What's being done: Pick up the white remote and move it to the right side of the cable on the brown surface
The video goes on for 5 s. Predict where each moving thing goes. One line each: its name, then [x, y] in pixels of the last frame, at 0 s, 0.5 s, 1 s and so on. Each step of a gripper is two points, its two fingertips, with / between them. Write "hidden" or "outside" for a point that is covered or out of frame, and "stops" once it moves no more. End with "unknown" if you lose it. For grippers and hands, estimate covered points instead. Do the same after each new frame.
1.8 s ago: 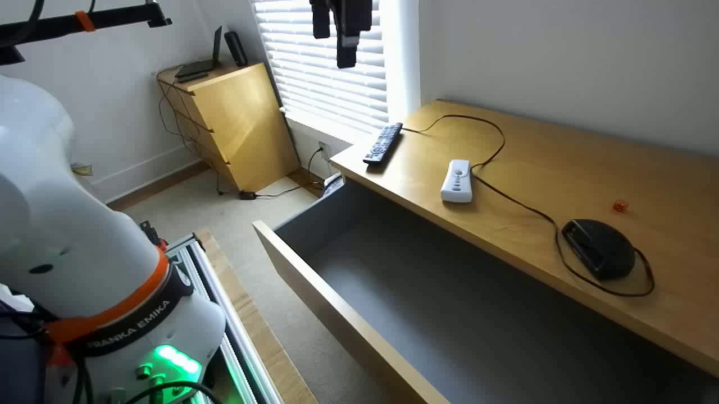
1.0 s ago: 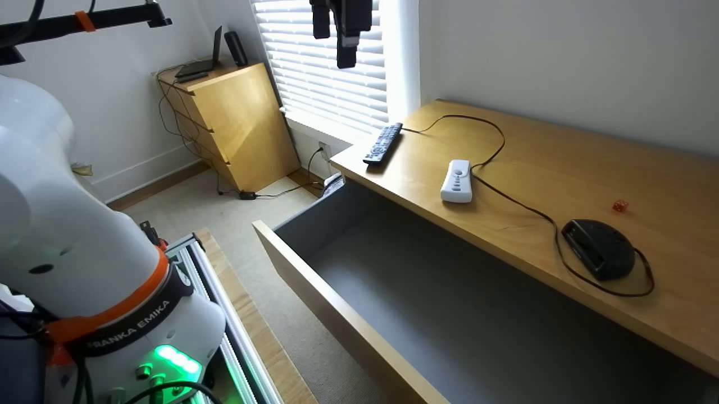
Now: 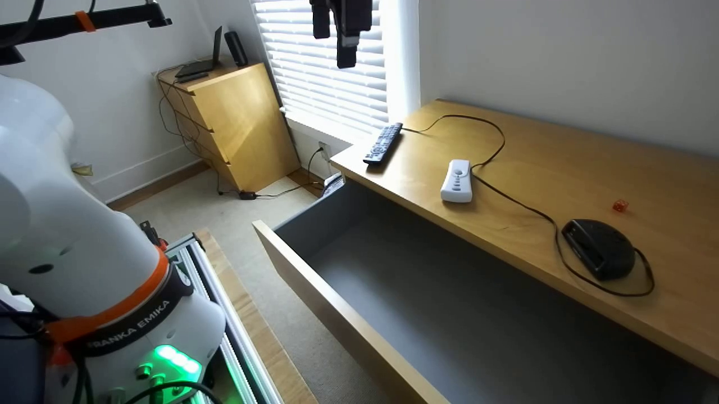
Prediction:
black robot gripper: [321, 37]/[346, 66] [335, 66]/[374, 82] [371, 95]/[415, 106] [400, 117]/[446, 125] [409, 126]/[455, 133] [418, 135]/[464, 141] [428, 146]/[474, 152] [437, 161]/[474, 167] [440, 172]/[472, 178] stops

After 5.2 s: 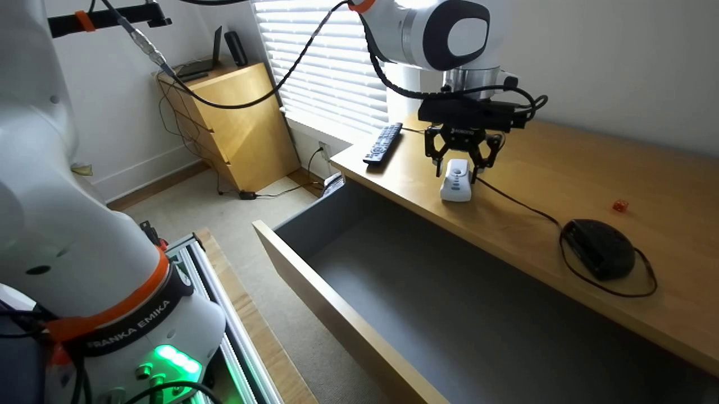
white remote: [456, 181] [453, 178] [444, 148] [477, 108] [523, 102] [556, 124] [566, 162] [568, 187] [570, 191] stops
black robot gripper: [438, 176]/[472, 184] [438, 181]/[467, 187] [429, 149]/[456, 157] [463, 108]/[490, 118] [510, 101]/[536, 112] [543, 121]/[568, 134] [553, 160]/[576, 174] [555, 184]/[577, 200] [555, 188]/[578, 204] [554, 179]/[584, 197] [553, 156]/[596, 175]

